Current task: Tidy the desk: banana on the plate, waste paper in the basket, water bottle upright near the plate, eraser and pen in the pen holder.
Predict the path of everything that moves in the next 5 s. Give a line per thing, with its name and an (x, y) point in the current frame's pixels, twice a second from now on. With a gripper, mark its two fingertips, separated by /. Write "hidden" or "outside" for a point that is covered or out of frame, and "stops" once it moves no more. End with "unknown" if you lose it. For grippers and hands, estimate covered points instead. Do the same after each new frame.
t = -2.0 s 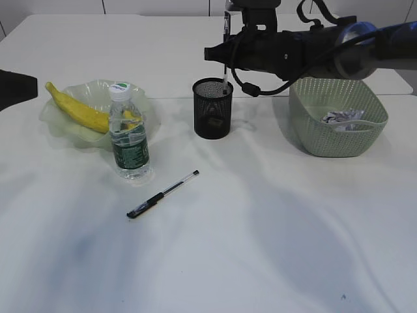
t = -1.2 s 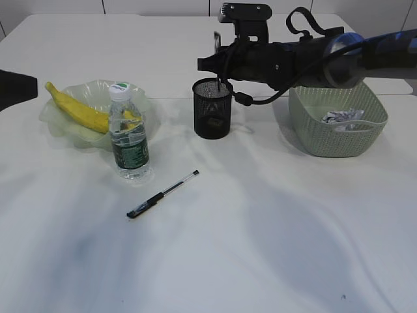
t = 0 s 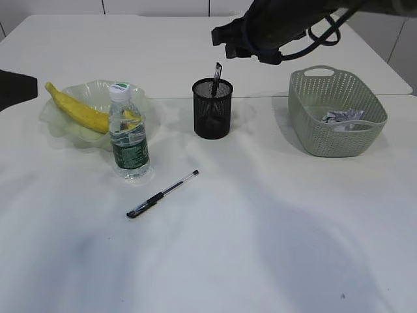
robot's right gripper: (229, 53)/(241, 51) (250, 74)/(264, 71) (239, 110)/(251, 103) (210, 133)/(218, 122) (172, 139)/(174, 127) (171, 145)/(171, 133) (165, 165)/(159, 153) (161, 176)/(154, 165) (161, 191)/(154, 180) (161, 197)/(155, 186) (161, 200)/(155, 189)

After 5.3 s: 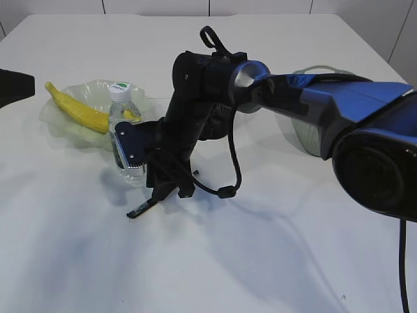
clear pen with black cap: (163, 194) (163, 194) (164, 195) (164, 195) (165, 195) (165, 196) (169, 197) (170, 196) (169, 190) (171, 190) (175, 190)
robot's right gripper: (157, 196)/(152, 185) (159, 201)/(154, 190) (160, 204)/(155, 193) (162, 203)/(157, 193) (163, 204)/(158, 193) (164, 203)/(159, 193) (163, 199)/(162, 197) (162, 199)/(161, 197) (160, 189)/(160, 187) (160, 189)/(160, 187) (165, 188)/(166, 186)

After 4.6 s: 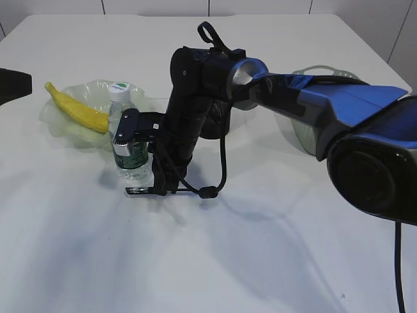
clear pen with black cap: (171, 190) (176, 191) (175, 190) (183, 184) (201, 177) (220, 170) (235, 164) (249, 157) (241, 137) (229, 104) (226, 71)
robot's right gripper: (160, 189)/(160, 187) (165, 188)/(166, 186) (165, 188)/(166, 186) (163, 180)/(164, 178) (172, 175)/(174, 173) (202, 166)/(204, 164) (249, 166)/(251, 164) (249, 158)/(251, 157) (229, 128)/(230, 127) (221, 97)/(223, 96) (221, 56)/(223, 55)

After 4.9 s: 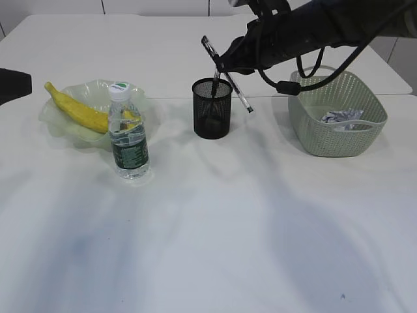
clear pen with black cap: (227, 74) (220, 60) (214, 57) (208, 55) (203, 56) (203, 70) (203, 82) (206, 91) (208, 100) stops
robot's right gripper: (222, 65)/(224, 64) (216, 45)/(218, 45) (212, 57)/(214, 56) (204, 45)/(206, 44) (200, 54)/(202, 53) (200, 62)/(202, 61) (200, 73)/(202, 72) (199, 75)/(204, 72) (198, 73)/(205, 69) (197, 39)/(206, 35) (204, 42)/(213, 38)

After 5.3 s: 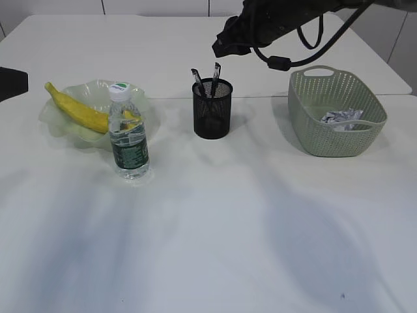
robot's left gripper: outside/(21, 81) outside/(21, 81) outside/(14, 75) outside outside outside outside outside outside stops
robot's right gripper: (220, 51)/(229, 47) (270, 70)/(282, 68) (287, 79)/(300, 76) (291, 72)/(305, 70) (319, 42)/(334, 38) (349, 60)/(365, 56) (386, 37)/(404, 32) outside outside outside outside

